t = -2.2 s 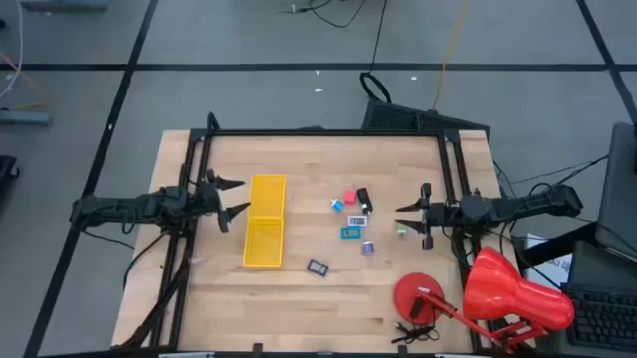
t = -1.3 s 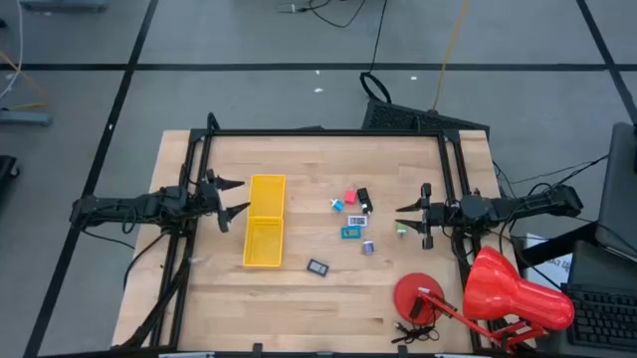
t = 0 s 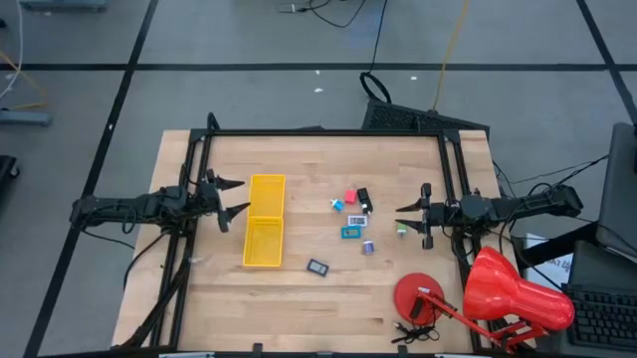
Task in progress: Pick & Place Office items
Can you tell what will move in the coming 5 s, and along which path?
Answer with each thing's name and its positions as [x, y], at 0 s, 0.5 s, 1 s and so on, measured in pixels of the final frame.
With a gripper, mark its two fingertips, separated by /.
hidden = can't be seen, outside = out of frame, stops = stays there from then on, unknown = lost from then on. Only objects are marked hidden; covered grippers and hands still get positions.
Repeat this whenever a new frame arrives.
small green and white item: [401, 229] [401, 229] [401, 229] [401, 229] [401, 229] hidden hidden hidden hidden [342, 230] [341, 228]
robot's right gripper: [396, 221]/[395, 213] [396, 221]/[395, 213] [396, 221]/[395, 213] [398, 214]/[397, 208] [383, 226]/[381, 212] [382, 223]/[395, 214] [395, 228]/[410, 223] [394, 228]/[407, 224] [391, 220]/[398, 216] [344, 220]/[346, 211] [337, 238]/[336, 228]

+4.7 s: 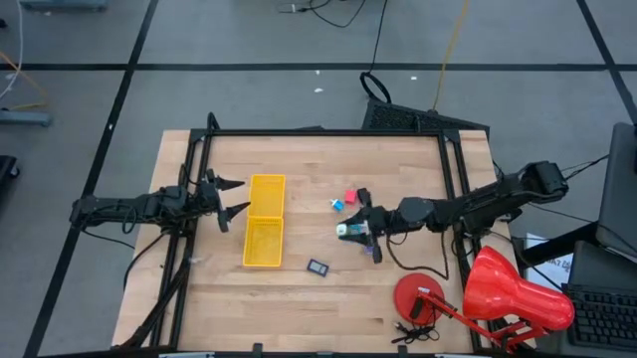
small green and white item: [342, 230] [341, 227] [339, 218] [338, 207] [338, 205] [337, 204] [321, 194] [290, 190] [269, 190] [260, 188] hidden
robot's left gripper: [245, 183]/[250, 202] [244, 177]/[246, 191] [275, 201]/[276, 210] [325, 204]/[331, 217] [340, 199]/[349, 213] [342, 199]/[346, 205] [325, 185]/[329, 192] [292, 186]/[296, 193] [271, 190]/[274, 196] [260, 184]/[265, 188] [261, 186]/[267, 192]
robot's right gripper: [339, 235]/[338, 226] [337, 237]/[336, 228] [336, 222]/[337, 213] [336, 209]/[337, 202] [335, 207]/[337, 200] [335, 207]/[337, 199] [337, 205]/[343, 192] [344, 210]/[348, 198] [353, 206]/[355, 195] stops

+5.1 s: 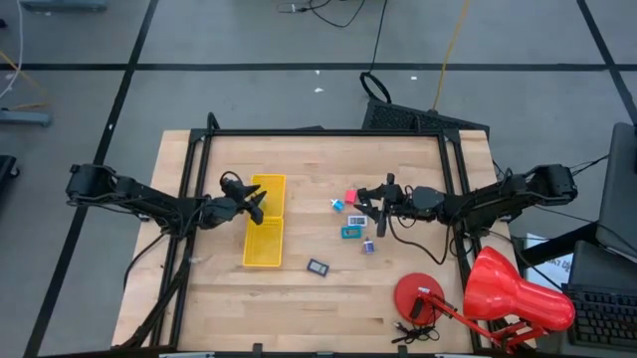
small purple and white item: [368, 247] [368, 247] [368, 247] [368, 247] [366, 245] [360, 240] [352, 234] [341, 223] [339, 218] [339, 218] [334, 214]
robot's left gripper: [261, 187]/[267, 191] [266, 181]/[272, 188] [266, 181]/[277, 193] [266, 182]/[276, 193] [267, 183]/[277, 193] [267, 183]/[277, 193] [287, 197]/[290, 207] [324, 212]/[327, 221] [345, 217]/[349, 225] [348, 218]/[350, 224] [342, 210]/[344, 219]
robot's right gripper: [354, 204]/[356, 194] [355, 206]/[358, 196] [362, 226]/[366, 214] [368, 247]/[367, 234] [364, 258]/[363, 242] [363, 256]/[361, 244] [345, 242]/[345, 227] [332, 226]/[333, 212] stops

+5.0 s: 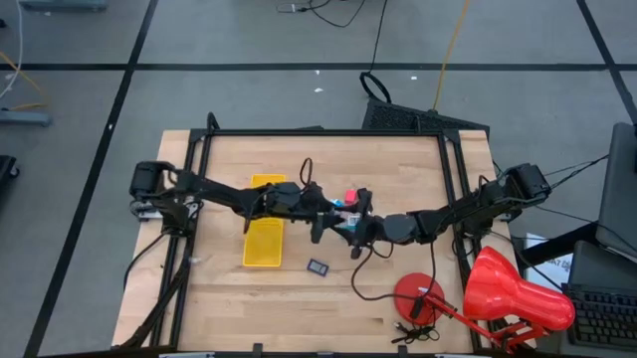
small purple and white item: [334, 214] [306, 197] [277, 189] [266, 190] [266, 191] [263, 186] [262, 184] [262, 186] [263, 188] stops
robot's left gripper: [342, 210]/[344, 219] [314, 188]/[318, 197] [283, 182]/[287, 189] [272, 184]/[276, 190] [273, 186]/[277, 192] [272, 180]/[277, 187] [268, 177]/[273, 183] [270, 181]/[275, 187] stops
robot's right gripper: [331, 225]/[333, 209] [332, 219]/[337, 203] [340, 211]/[344, 198] [342, 212]/[345, 200] [360, 206]/[361, 195] [377, 198]/[378, 189] stops

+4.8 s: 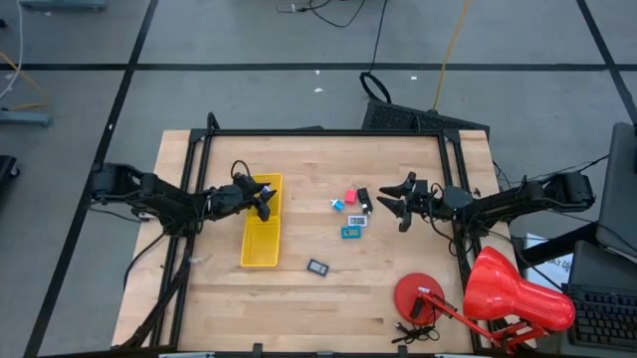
dark blue rectangular eraser: [317, 267] [317, 267] [317, 267] [317, 267] [317, 267] [317, 267] [317, 267] [317, 267] [322, 260] [321, 252] [319, 244]
robot's left gripper: [272, 186]/[276, 191] [269, 182]/[277, 190] [275, 177]/[281, 186] [255, 177]/[262, 186] [232, 172]/[237, 182] [234, 176]/[239, 185] [236, 180]/[242, 188] [236, 179]/[241, 187] [235, 178]/[241, 186] [235, 178]/[241, 186] [241, 183]/[244, 192]
robot's right gripper: [377, 197]/[378, 190] [377, 197]/[378, 190] [377, 197]/[378, 190] [376, 199]/[378, 192] [370, 209]/[373, 201] [353, 229]/[356, 215] [330, 252]/[329, 237] [320, 279]/[318, 263] [325, 268]/[326, 253] [324, 264]/[325, 254] [318, 241]/[318, 238]

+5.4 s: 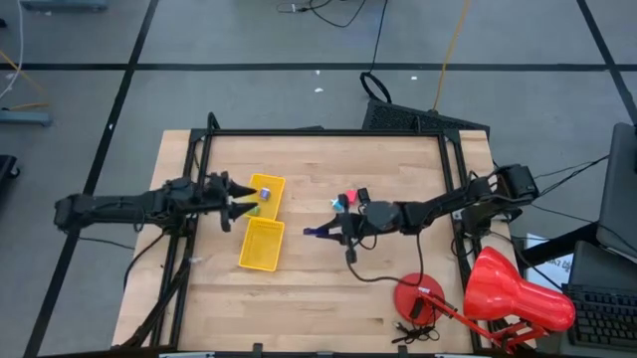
dark blue rectangular eraser: [316, 232] [316, 231] [317, 230] [317, 230] [317, 230] [291, 234] [272, 233] [259, 232] stops
robot's left gripper: [258, 192]/[259, 204] [284, 214]/[282, 229] [314, 224]/[312, 240] [318, 221]/[318, 235] [316, 229]/[316, 233] [289, 231]/[289, 235] [267, 230]/[267, 233] [258, 232]/[259, 235] [257, 235]/[258, 238] stops

